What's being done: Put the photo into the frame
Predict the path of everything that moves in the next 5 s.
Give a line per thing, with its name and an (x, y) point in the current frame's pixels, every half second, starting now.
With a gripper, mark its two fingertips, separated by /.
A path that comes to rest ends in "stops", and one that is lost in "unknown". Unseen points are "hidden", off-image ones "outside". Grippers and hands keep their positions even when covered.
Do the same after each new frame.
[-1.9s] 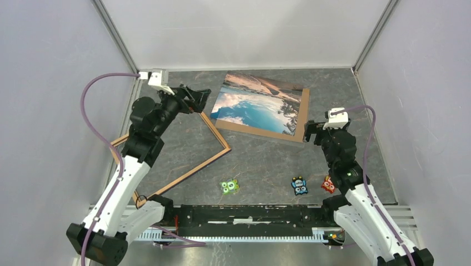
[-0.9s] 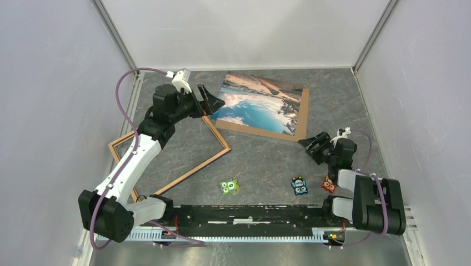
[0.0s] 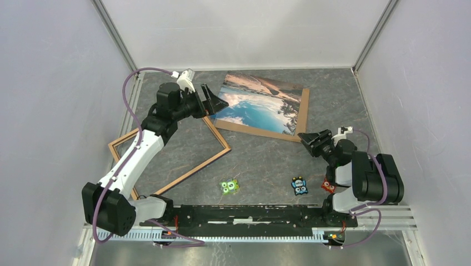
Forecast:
robot's left gripper: (213, 107)/(227, 104) (221, 113)/(234, 109) (249, 121)/(264, 116) (254, 119)/(268, 111) (253, 119)/(266, 110) (258, 124)/(270, 114) (253, 125)/(269, 120) (215, 99)/(231, 94) (211, 112)/(228, 108) (212, 115)/(228, 111) (215, 119)/(230, 113)
robot's right gripper: (299, 134)/(301, 139) (299, 131)/(301, 137) (298, 131)/(300, 136) (298, 130)/(299, 135) (298, 133)/(300, 138) (306, 136)/(313, 142) (302, 133)/(310, 137) (296, 130)/(305, 132) stops

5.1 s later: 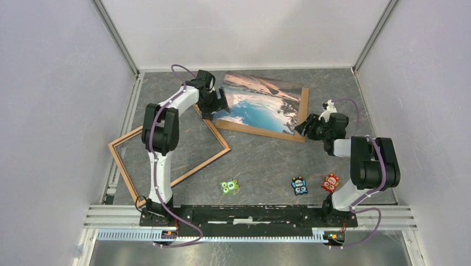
robot's left gripper: (215, 119)/(230, 113) (217, 116)/(229, 111) (220, 117)/(222, 114) (221, 114)/(221, 114) (195, 129)/(195, 129) (171, 157)/(180, 143) (191, 121)/(206, 112) (226, 96)/(243, 95) (221, 101)/(238, 103) (223, 101)/(239, 104) (225, 102)/(241, 105)
robot's right gripper: (296, 128)/(304, 130) (296, 128)/(304, 130) (296, 127)/(304, 129) (297, 128)/(306, 130) (298, 134)/(308, 136) (286, 137)/(296, 138) (274, 134)/(282, 138) (262, 138)/(267, 145) (249, 133)/(253, 141) stops

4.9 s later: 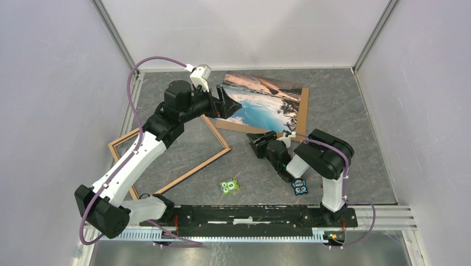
robot's right gripper: (248, 134)/(250, 142) (245, 134)/(246, 137) (249, 135)/(249, 135) (246, 142)/(246, 142) (233, 147)/(234, 147) (242, 151)/(254, 148) (247, 126)/(256, 125) (241, 124)/(247, 123) (238, 124)/(239, 124) (235, 123)/(235, 123) (230, 121)/(230, 121)

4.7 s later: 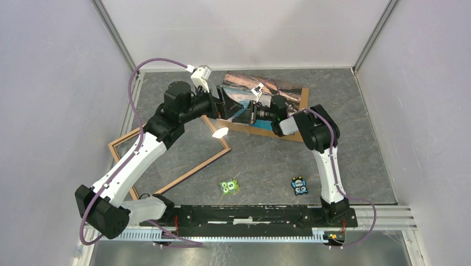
wooden picture frame: (169, 150) (169, 150) (169, 150) (169, 150) (169, 150) (169, 150) (169, 150) (169, 150) (170, 150) (181, 148) (183, 147)
beach photo: (258, 103) (258, 103) (258, 103) (258, 103) (258, 103) (258, 103) (258, 103) (258, 103) (259, 102) (267, 99) (269, 98)
brown backing board: (263, 109) (263, 109) (263, 109) (263, 109) (263, 109) (263, 109) (263, 109) (263, 109) (264, 108) (271, 105) (273, 104)
robot's left gripper: (228, 103)/(243, 106) (228, 104)/(243, 106) (228, 104)/(243, 106) (229, 104)/(243, 106) (229, 103)/(243, 105) (230, 104)/(244, 106) (230, 104)/(244, 106) (230, 104)/(244, 106) (231, 105)/(244, 106) (229, 104)/(243, 104) (187, 111)/(204, 105)
robot's right gripper: (233, 121)/(233, 121) (224, 122)/(224, 122) (218, 127)/(218, 127) (215, 126)/(215, 126) (215, 126)/(215, 126) (214, 131)/(214, 131) (210, 135)/(210, 135) (209, 136)/(209, 136) (213, 135)/(214, 135) (226, 132)/(228, 132) (223, 133)/(227, 132)

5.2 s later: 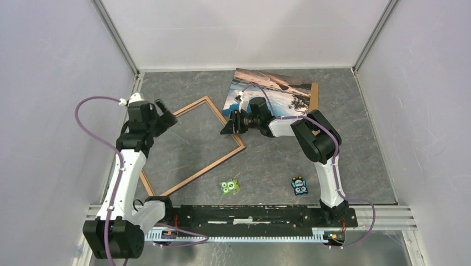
robot's left gripper: (156, 129)/(173, 117) (136, 154)/(149, 137) (139, 151)/(150, 134) (175, 116)/(191, 107) (214, 85)/(230, 85) (227, 76)/(239, 82) (230, 75)/(240, 82) (234, 78)/(245, 84) (240, 91)/(252, 95) stops
robot's right gripper: (221, 133)/(226, 132) (221, 133)/(226, 132) (219, 132)/(224, 132) (222, 133)/(222, 133) (214, 119)/(214, 119) (204, 116)/(204, 116) (195, 113)/(195, 113) (199, 126)/(199, 126) (214, 124)/(214, 124) (215, 129)/(215, 129) (216, 128)/(216, 128)

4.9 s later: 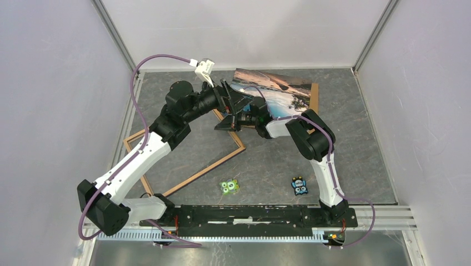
robot's right gripper: (216, 128)/(216, 128) (218, 128)/(218, 128) (219, 129)/(219, 129) (218, 129)/(218, 129) (219, 131)/(220, 132) (220, 134)/(222, 134) (222, 133)/(225, 133) (223, 134)/(223, 134) (223, 136)/(227, 136) (227, 133)/(233, 131) (229, 135)/(235, 133)

